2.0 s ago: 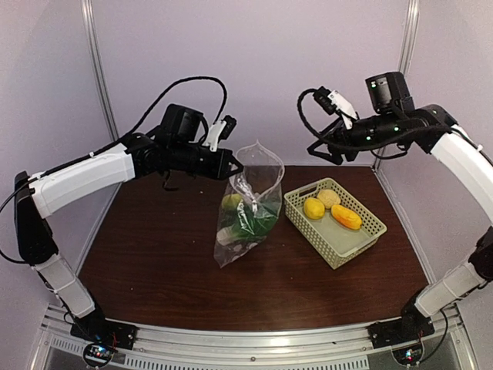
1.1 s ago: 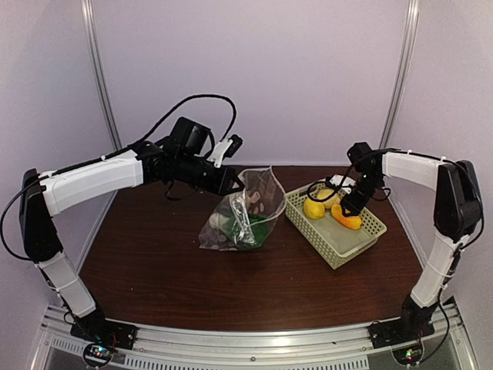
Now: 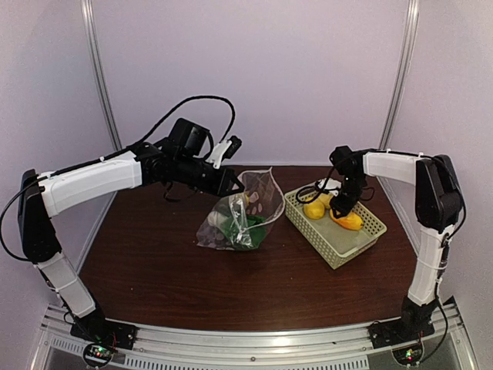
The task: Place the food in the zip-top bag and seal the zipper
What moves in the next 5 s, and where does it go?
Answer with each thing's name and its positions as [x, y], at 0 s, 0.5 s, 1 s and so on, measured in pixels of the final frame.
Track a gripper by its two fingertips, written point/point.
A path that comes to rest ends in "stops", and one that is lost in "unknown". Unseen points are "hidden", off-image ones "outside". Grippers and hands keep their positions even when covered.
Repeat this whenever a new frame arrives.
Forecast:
clear zip-top bag: [243, 212] [244, 211] [248, 209] [263, 203] [245, 204] [248, 206] [248, 199] [244, 194] [240, 201] [239, 205] [235, 207]
orange mango: [346, 218] [337, 172] [278, 159] [265, 170] [253, 188] [247, 200] [242, 199] [242, 194] [250, 198] [255, 205] [252, 209]
green and white bok choy: [240, 228] [240, 227] [245, 226] [265, 222] [241, 222] [246, 226] [248, 219] [245, 212] [236, 216] [234, 218] [229, 220]
greenish-yellow fruit: [240, 201] [240, 200] [234, 199] [250, 205] [227, 198] [231, 203] [229, 202] [231, 194] [245, 186] [244, 191] [241, 192]
robot's left gripper: [243, 189]/[243, 189] [246, 187]/[246, 187] [250, 180]/[250, 180] [247, 166]/[247, 166] [244, 164]/[245, 164] [242, 169]/[242, 169] [242, 177]/[242, 176] [229, 147]/[229, 147] [234, 176]/[234, 176] [233, 185]/[233, 185] [229, 190]/[229, 190]
robot's right gripper: [337, 216]/[343, 209] [329, 164]/[335, 159] [278, 148]/[278, 142] [265, 163]/[265, 153] [258, 169]/[263, 155] [275, 152]/[285, 140] [275, 183]/[276, 182] [258, 154]/[258, 154] [272, 180]/[285, 169] [320, 198]/[328, 189] [311, 206]/[321, 197]

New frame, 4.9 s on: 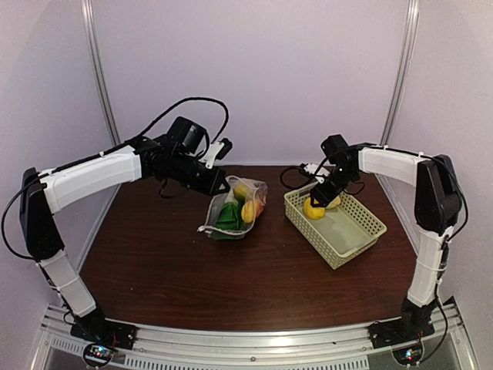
clear zip-top bag: [235, 207] [234, 207] [234, 208] [239, 206] [251, 207] [253, 209] [248, 213] [244, 207] [245, 215] [239, 227] [236, 222]
orange mango: [252, 209] [252, 209] [252, 210] [255, 207] [261, 207] [263, 207] [260, 211] [254, 206] [259, 217] [258, 229] [252, 223]
yellow lemon: [313, 208] [315, 208] [318, 209] [299, 179] [268, 179] [264, 180] [252, 203] [235, 204] [240, 211] [242, 221] [237, 216]
green and white bok choy: [229, 220] [229, 220] [229, 220] [236, 221] [248, 227] [251, 227] [245, 233] [244, 228] [241, 235] [235, 242] [232, 238]
greenish-yellow fruit: [241, 192] [240, 191] [240, 192] [242, 191] [240, 200] [237, 206] [228, 214] [222, 211] [226, 210] [229, 215] [225, 210]
robot's left gripper: [229, 190]/[229, 190] [229, 189]/[229, 189] [228, 190]/[229, 190] [234, 185]/[234, 185] [244, 173]/[244, 173] [245, 172]/[245, 172] [245, 175]/[245, 175] [234, 171]/[234, 171] [241, 186]/[241, 186] [239, 204]/[240, 204] [238, 199]/[238, 199]
robot's right gripper: [313, 205]/[322, 196] [307, 210]/[319, 200] [314, 211]/[323, 203] [306, 172]/[312, 164] [271, 180]/[271, 170] [262, 179]/[268, 170] [245, 192]/[256, 173] [290, 155]/[305, 133] [331, 193]/[344, 181] [328, 193]/[338, 180] [323, 198]/[332, 186]

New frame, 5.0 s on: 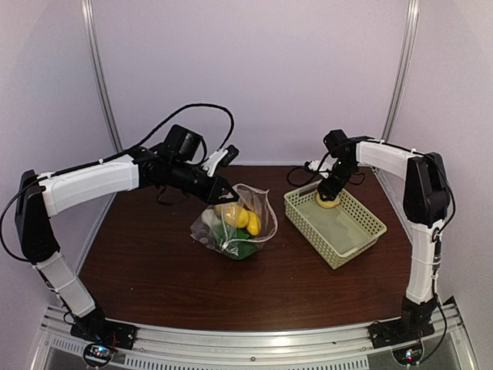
clear zip-top bag: [236, 221] [235, 221] [235, 221] [234, 220] [232, 219] [231, 217] [230, 213] [231, 211] [237, 204] [243, 193] [233, 196]
orange mango: [252, 223] [252, 223] [252, 222] [250, 221] [249, 220] [246, 217] [245, 216] hidden hidden [261, 201] [248, 194]
yellow lemon: [236, 216] [236, 216] [235, 215] [234, 214] [232, 212] [229, 209] [226, 206] [225, 205] [235, 201] [246, 194] [228, 193]
pale yellow wrinkled round food: [328, 198] [328, 198] [322, 182] [291, 181] [251, 208] [248, 211] [246, 215] [246, 214] [248, 202] [245, 189] [240, 195]
green and white bok choy: [232, 237] [232, 237] [232, 237] [231, 235] [230, 233] [228, 231] [226, 229] [226, 228] [235, 225] [247, 219] [235, 219]
greenish-yellow fruit: [224, 210] [224, 209] [224, 209] [223, 207] [221, 206] [219, 204] [217, 202] [215, 201] [213, 200] hidden [221, 195]
robot's left gripper: [237, 199]/[238, 199] [236, 198]/[236, 198] [236, 198]/[236, 198] [232, 195]/[232, 195] [233, 196]/[234, 196] [232, 190]/[232, 190] [230, 188]/[230, 188] [230, 187]/[230, 187] [222, 173]/[222, 173] [226, 159]/[226, 159] [220, 172]/[220, 172]
robot's right gripper: [323, 200]/[332, 187] [324, 203]/[335, 191] [325, 196]/[333, 187] [280, 186]/[282, 172] [253, 222]/[252, 208] [253, 211]/[257, 196] [249, 208]/[256, 184] [259, 194]/[265, 181] [265, 167]/[265, 167] [255, 155]/[256, 155] [258, 180]/[266, 161]

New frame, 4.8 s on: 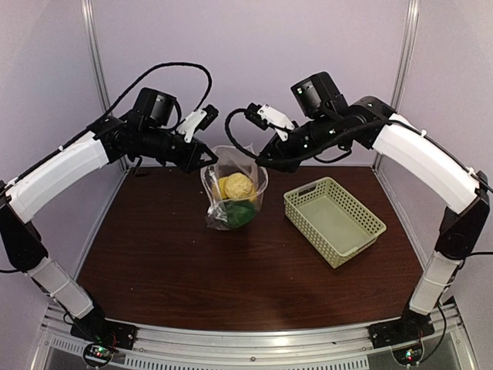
clear zip-top bag: [233, 187] [233, 213] [233, 214] [232, 213] [232, 211] [234, 207] [235, 204] [236, 203] [238, 202] [236, 208] [236, 215]
orange mango: [248, 194] hidden hidden hidden hidden hidden [256, 226] [257, 227] [258, 225] [254, 232] [249, 242]
yellow lemon: [227, 187] [230, 206] [229, 209] [227, 208] [228, 207] [232, 205] [236, 205] [236, 205] [240, 204] [240, 210] [238, 219]
pale yellow wrinkled round food: [239, 187] [241, 212] [241, 214] [241, 209] [242, 206] [246, 205] [249, 204] [250, 203] [251, 201] [247, 205] [246, 214]
green and white bok choy: [237, 211] [231, 237] [231, 237] [229, 235] [227, 231] [225, 225] [223, 220] [222, 219] [224, 217] [220, 222] [216, 229]
greenish-yellow fruit: [220, 190] [223, 206] [223, 208] hidden hidden hidden hidden hidden hidden hidden hidden
robot's left gripper: [217, 161]/[217, 161] [231, 183]/[231, 183] [233, 184]/[234, 184] [234, 184]/[234, 185] [192, 165]/[204, 173] [170, 207]/[178, 215] [187, 199]/[197, 206] [202, 188]/[209, 194] [207, 188]/[208, 189] [207, 186]/[208, 186] [209, 195]/[209, 195]
robot's right gripper: [257, 164]/[263, 156] [272, 236]/[263, 207] [255, 257]/[244, 233] [250, 242]/[249, 241] [245, 212]/[245, 212] [245, 194]/[245, 194] [244, 190]/[244, 189] [244, 189]/[244, 189] [247, 186]/[247, 185] [250, 190]/[252, 166] [221, 184]/[222, 164]

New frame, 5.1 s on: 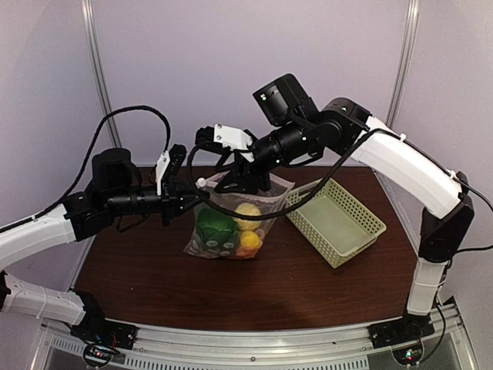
robot's right gripper: [216, 190]/[217, 170] [208, 193]/[209, 174] [204, 196]/[204, 185] [205, 193]/[205, 190] [205, 194]/[205, 191] [206, 192]/[206, 189] [220, 191]/[220, 189] [250, 192]/[250, 190] [272, 193]/[272, 191] [287, 193]/[287, 190] [291, 193]/[292, 191]

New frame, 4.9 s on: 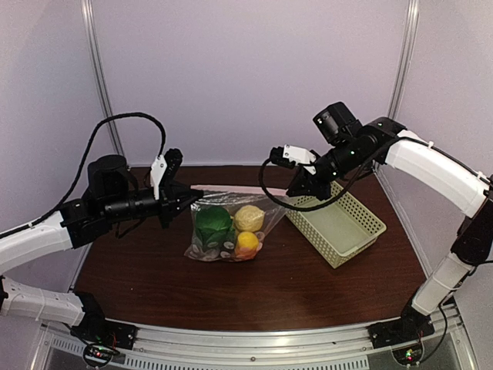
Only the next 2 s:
clear zip-top bag: [235, 220] [235, 220] [233, 191] [235, 216] [236, 242]
orange mango: [246, 245] [246, 244] [248, 213] [250, 225] [252, 238]
yellow lemon: [236, 221] [236, 220] [243, 202] [240, 213] [237, 224]
pale yellow wrinkled round food: [250, 218] [250, 217] [253, 188] [252, 220] [251, 252]
green and white bok choy: [213, 227] [213, 227] [216, 202] [217, 220] [218, 239]
robot's left gripper: [201, 192]/[201, 192] [201, 192]/[201, 192] [204, 150]/[204, 151] [197, 184]/[202, 189] [178, 176]/[192, 186]
robot's right gripper: [291, 193]/[291, 191] [292, 192]/[293, 190] [278, 153]/[279, 151] [278, 198]/[279, 192] [299, 201]/[302, 184]

